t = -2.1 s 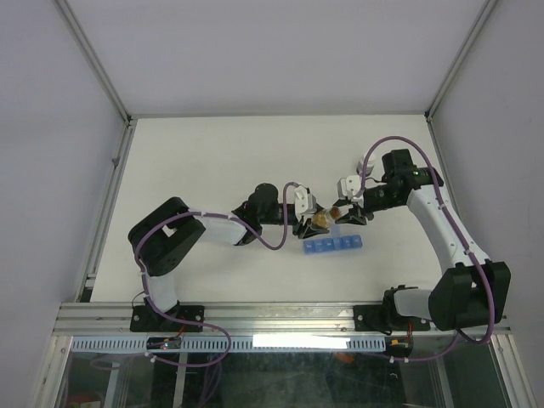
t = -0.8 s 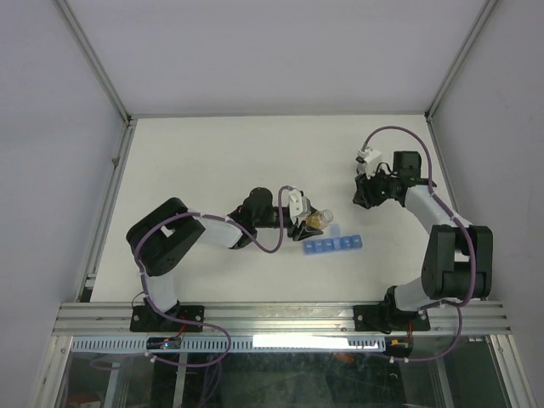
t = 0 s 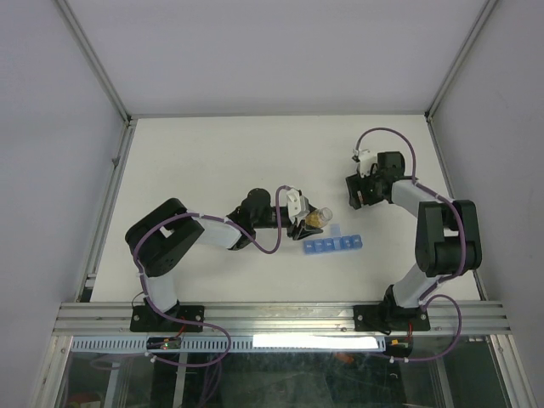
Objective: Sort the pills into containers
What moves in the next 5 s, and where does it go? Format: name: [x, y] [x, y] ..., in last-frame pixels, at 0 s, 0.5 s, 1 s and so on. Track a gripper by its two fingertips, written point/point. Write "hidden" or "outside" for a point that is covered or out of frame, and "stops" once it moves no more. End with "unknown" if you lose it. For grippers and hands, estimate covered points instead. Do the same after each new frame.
clear pill bottle with yellow pills: [319, 218] [305, 201] [311, 185] [301, 190] [289, 216] [287, 219] [288, 220] [288, 220] [295, 224] [304, 229] [304, 229]
robot's left gripper: [320, 214]/[323, 229] [310, 200]/[314, 214] [316, 182]/[321, 192] [304, 187]/[312, 197] [287, 216]/[299, 222] [282, 217]/[295, 222] [283, 219]/[296, 224] [283, 219]/[296, 224] [294, 219]/[305, 229] [304, 224]/[313, 237] [303, 224]/[313, 236]
robot's right gripper: [351, 202]/[369, 196] [342, 192]/[354, 175] [327, 204]/[333, 182] [327, 200]/[334, 181] [329, 200]/[337, 182] [330, 200]/[337, 182] [330, 201]/[337, 184] [330, 202]/[337, 185] [316, 218]/[319, 200] [304, 227]/[308, 209] [303, 228]/[306, 213]

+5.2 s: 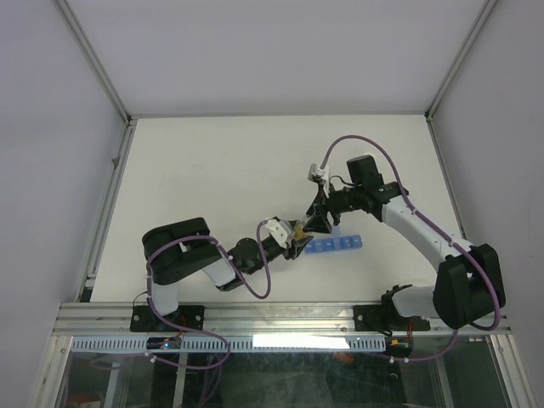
clear pill bottle with yellow pills: [303, 229] [303, 228] [309, 219] [323, 207] stops
robot's left gripper: [302, 223]/[312, 235] [301, 222]/[312, 234] [291, 217]/[311, 241] [281, 196]/[304, 217] [284, 205]/[303, 225] [302, 206]/[314, 216] [297, 232]/[307, 246] [301, 232]/[309, 252] [308, 234]/[314, 254] [310, 239]/[315, 254] [311, 241]/[315, 253]
robot's right gripper: [303, 229]/[306, 215] [303, 225]/[305, 217] [311, 213]/[314, 206] [322, 201]/[327, 194] [318, 201]/[332, 187] [344, 185]/[357, 172] [333, 229]/[334, 217] [332, 235]/[331, 226] [330, 235]/[330, 227] [322, 239]/[322, 233] [320, 239]/[320, 238]

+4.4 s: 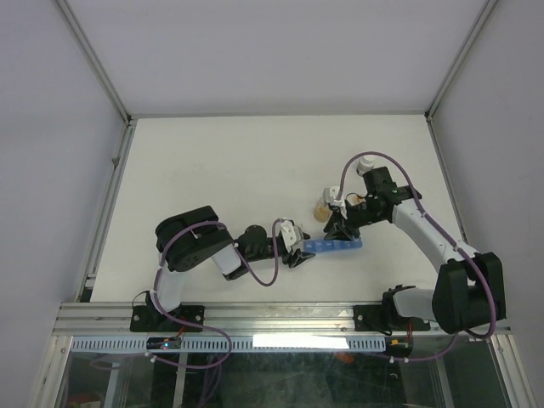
robot's left gripper: [310, 238]/[315, 254] [311, 241]/[315, 253] [311, 241]/[315, 253] [311, 241]/[315, 252] [308, 233]/[318, 257] [305, 216]/[320, 242] [300, 192]/[321, 204] [306, 197]/[330, 210] [313, 198]/[332, 208] [318, 201]/[330, 208] [307, 200]/[319, 206]
robot's right gripper: [324, 238]/[324, 232] [320, 240]/[320, 236] [319, 240]/[319, 240] [316, 245]/[316, 245] [323, 229]/[324, 225] [333, 223]/[334, 214] [346, 199]/[356, 184] [356, 194]/[368, 184] [356, 194]/[368, 183] [356, 194]/[368, 183] [349, 210]/[361, 189]

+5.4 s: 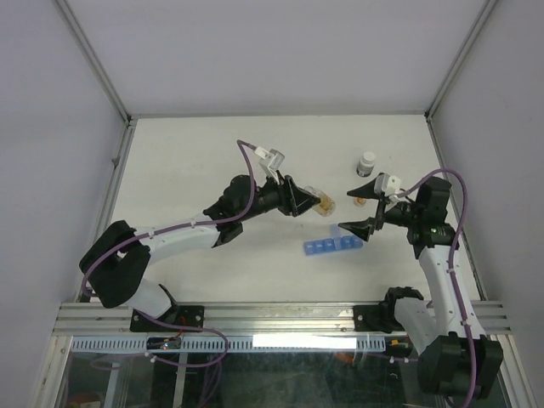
clear pill bottle with yellow pills: [320, 201] [336, 209] [338, 206] [339, 205] [339, 204] [366, 172] [406, 134] [381, 156] [357, 178] [349, 208] [351, 226]
robot's left gripper: [311, 194]/[319, 198] [326, 202]/[334, 205] [327, 199]/[336, 202] [328, 198]/[337, 201] [329, 199]/[338, 201] [289, 184]/[307, 203] [273, 192]/[292, 215] [281, 195]/[299, 220] [272, 178]/[293, 199] [273, 186]/[293, 208] [269, 187]/[289, 210]
robot's right gripper: [339, 223]/[346, 194] [329, 224]/[335, 194] [326, 219]/[330, 199] [325, 219]/[330, 199] [326, 216]/[330, 200] [345, 202]/[351, 188] [383, 144]/[391, 120] [401, 126]/[410, 105] [341, 183]/[347, 168] [346, 223]/[349, 208] [351, 237]/[353, 222]

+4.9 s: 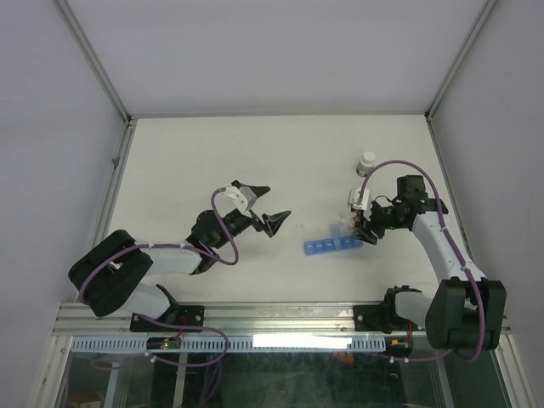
clear pill bottle with yellow pills: [351, 225] [349, 232] [350, 237] [351, 240] [349, 241] [347, 241] [345, 241] [345, 241] stops
robot's left gripper: [269, 188]/[290, 210] [269, 186]/[290, 209] [268, 187]/[289, 210] [268, 187]/[289, 210] [268, 187]/[289, 210] [268, 187]/[289, 210] [268, 187]/[289, 210] [275, 192]/[292, 219] [284, 202]/[295, 233] stops
robot's right gripper: [350, 235]/[353, 220] [350, 243]/[352, 228] [353, 248]/[354, 233] [355, 251]/[356, 236] stops

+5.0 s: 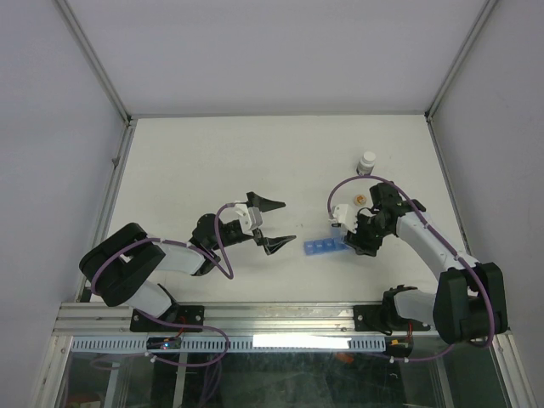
clear pill bottle with yellow pills: [343, 238] [343, 239] [343, 240] [343, 240] [343, 240] [343, 240] [343, 239] [343, 239] [343, 239] [348, 219] [354, 197]
robot's right gripper: [357, 252]/[360, 238] [358, 254]/[360, 240] [358, 255]/[360, 241] [358, 255]/[360, 241] [358, 256]/[361, 242] [357, 257]/[360, 243] [357, 255]/[361, 241] [357, 255]/[360, 241] [357, 255]/[361, 241] [356, 245]/[361, 231] [338, 195]/[345, 181]

